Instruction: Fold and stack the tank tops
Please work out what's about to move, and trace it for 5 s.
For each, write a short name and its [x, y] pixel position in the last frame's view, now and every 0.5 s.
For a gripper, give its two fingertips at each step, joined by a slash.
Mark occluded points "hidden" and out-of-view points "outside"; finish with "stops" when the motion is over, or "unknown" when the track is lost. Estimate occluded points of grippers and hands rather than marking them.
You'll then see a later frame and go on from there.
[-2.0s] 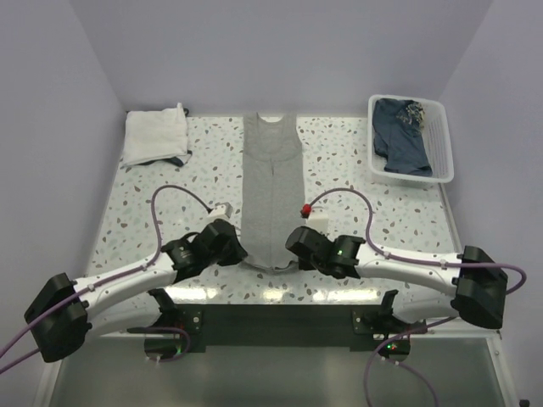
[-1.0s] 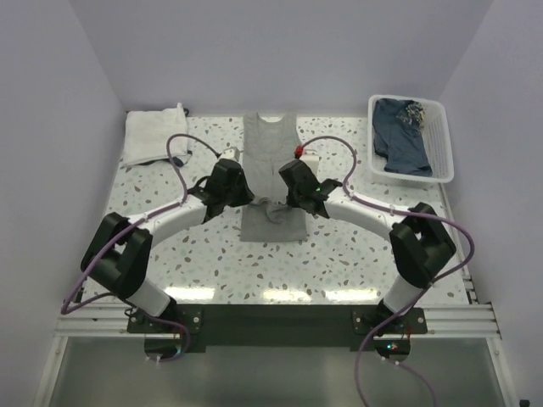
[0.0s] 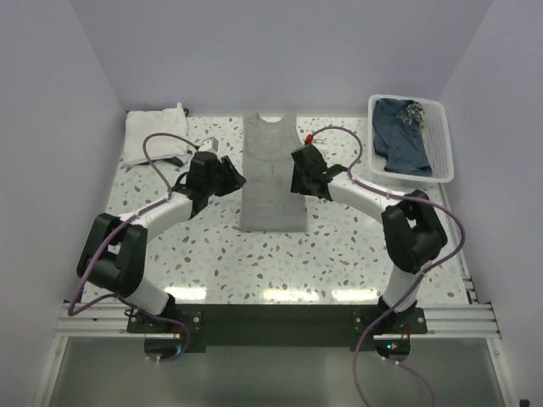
gray tank top: [272, 176] [272, 176] [274, 176] [274, 177] [274, 177] [274, 177] [274, 177] [275, 181] [279, 205] [283, 213] [283, 214]
robot's left gripper: [235, 184]/[245, 180] [254, 211]/[254, 211] [250, 220]/[250, 220] [247, 221]/[254, 219] [234, 234]/[252, 229] [236, 233]/[249, 228] [240, 230]/[249, 226] [245, 232]/[245, 232] [245, 263]/[245, 263] [236, 255]/[250, 254] [232, 243]/[247, 241]
robot's right gripper: [296, 188]/[308, 189] [286, 190]/[291, 191] [296, 188]/[300, 189] [300, 191]/[312, 193] [309, 232]/[321, 234] [302, 230]/[313, 235] [300, 229]/[307, 232] [302, 233]/[302, 233] [311, 266]/[311, 266] [315, 261]/[326, 262] [315, 254]/[325, 254]

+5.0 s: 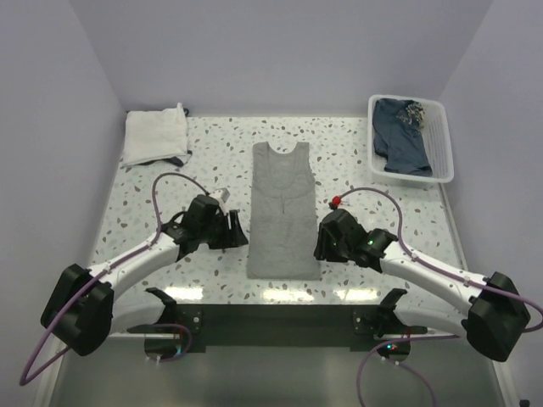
robot's left gripper: [232, 243]/[247, 241] [251, 216]/[261, 217] [254, 217]/[264, 218] [254, 216]/[263, 218] [251, 216]/[261, 218] [254, 218]/[261, 219] [257, 218]/[260, 219] [261, 219]/[261, 219] [263, 210]/[263, 210] [260, 220]/[261, 220] [266, 207]/[266, 207]
robot's right gripper: [315, 254]/[325, 254] [308, 228]/[318, 229] [303, 217]/[314, 217] [303, 218]/[315, 216] [303, 219]/[315, 218] [305, 219]/[315, 218] [305, 219]/[315, 218] [310, 219]/[310, 219] [309, 208]/[309, 208] [306, 214]/[306, 214] [302, 207]/[302, 207]

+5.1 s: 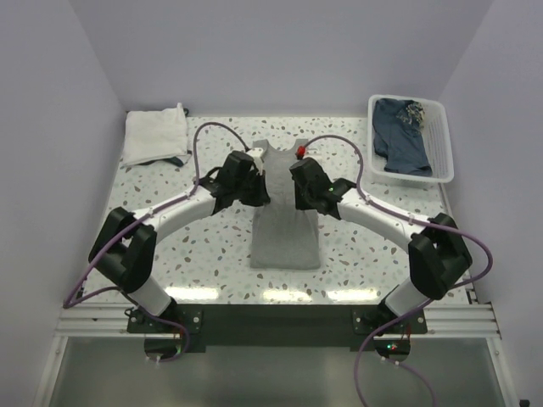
gray tank top: [284, 208] [284, 206] [285, 206] [285, 206] [285, 206] [285, 210] [285, 219] [283, 204] [280, 183] stops
robot's left gripper: [268, 200]/[269, 200] [266, 194]/[267, 194] [241, 204]/[254, 204] [240, 254]/[256, 253] [246, 260]/[258, 258] [255, 265]/[255, 265] [257, 274]/[257, 274] [257, 205]/[257, 205] [259, 146]/[270, 141] [236, 164]/[249, 156] [247, 222]/[261, 208]
robot's right gripper: [301, 200]/[301, 200] [304, 193]/[307, 193] [311, 206]/[327, 205] [316, 251]/[331, 251] [311, 259]/[324, 261] [313, 264]/[313, 264] [314, 281]/[314, 281] [311, 218]/[311, 218] [302, 158]/[319, 161] [296, 173]/[311, 173] [298, 207]/[302, 207]

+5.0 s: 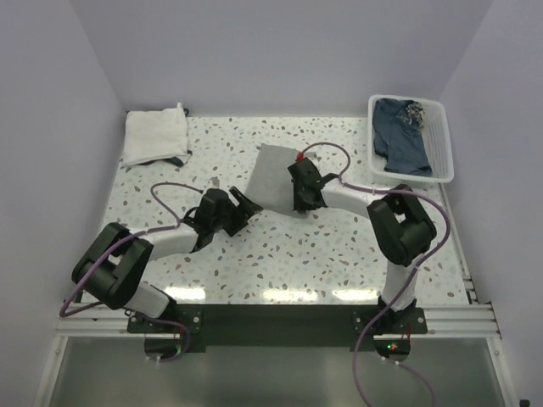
gray tank top: [279, 181] [268, 197] [270, 195] [260, 183] [220, 156] [207, 141] [199, 136] [195, 132] [186, 131] [177, 132] [170, 137]
robot's left gripper: [247, 222]/[261, 208] [235, 218]/[248, 203] [238, 199]/[246, 192] [233, 170]/[233, 170] [202, 129]/[202, 129] [186, 109]/[186, 109] [179, 104]/[179, 104] [176, 98]/[176, 98] [170, 93]/[170, 93] [149, 108]/[151, 108] [129, 121]/[151, 114]
robot's right gripper: [297, 208]/[301, 208] [253, 229]/[256, 230] [248, 224]/[251, 225] [245, 210]/[259, 210] [253, 205]/[267, 203] [253, 205]/[267, 202] [253, 206]/[266, 204] [253, 206]/[266, 204] [253, 206]/[266, 204] [253, 207]/[266, 205] [254, 211]/[270, 208]

